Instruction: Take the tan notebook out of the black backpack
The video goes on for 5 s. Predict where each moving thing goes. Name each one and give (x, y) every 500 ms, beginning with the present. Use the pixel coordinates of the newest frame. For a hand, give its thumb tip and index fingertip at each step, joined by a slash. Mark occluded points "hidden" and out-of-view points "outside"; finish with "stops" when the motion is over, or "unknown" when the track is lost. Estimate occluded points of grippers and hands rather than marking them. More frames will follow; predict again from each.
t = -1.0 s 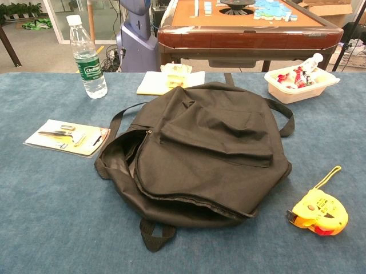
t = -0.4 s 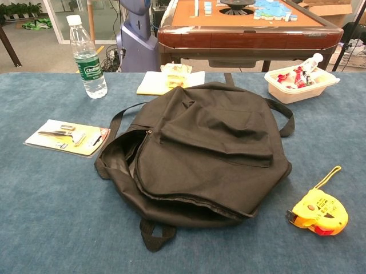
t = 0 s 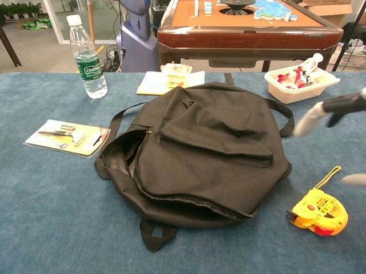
black backpack: (196, 157) (196, 157) (196, 157) (196, 155) (196, 152) (198, 145) (198, 142) (198, 143) stops
left hand: outside outside outside outside outside (104, 147)/(122, 130) (134, 169)/(151, 151) (144, 175)/(175, 149) (152, 180)/(188, 155) (161, 180)/(195, 154) (171, 175)/(195, 152)
right hand: (343, 180)/(296, 135) (265, 204)/(221, 164) (236, 197)/(205, 174) (232, 159)/(214, 146) (236, 110)/(231, 96) (236, 90)/(234, 78) (235, 83)/(235, 71) (234, 85)/(234, 74) (234, 89)/(234, 78) (237, 90)/(237, 79) (240, 90)/(240, 78)

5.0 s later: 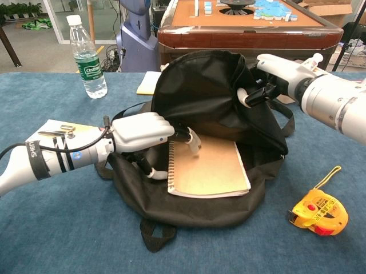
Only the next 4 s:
black backpack: (199, 146) (200, 145) (199, 148) (197, 150) (196, 156) stops
tan spiral notebook: (206, 162) (210, 158) (190, 153) (146, 112) (102, 60) (111, 51) (149, 80) (160, 100) (162, 109)
left hand: (171, 175)/(195, 152) (178, 153)/(190, 154) (162, 120)/(177, 116) (121, 64)/(138, 56) (68, 8)/(85, 0) (88, 7)/(102, 0) (140, 49)/(155, 37) (146, 89)/(161, 48) (100, 82)/(111, 31)
right hand: (240, 90)/(240, 78) (245, 88)/(244, 77) (247, 94)/(246, 83) (244, 110)/(237, 94) (242, 149)/(211, 113) (290, 125)/(258, 63) (313, 123)/(284, 57) (321, 121)/(293, 56) (330, 117)/(301, 51)

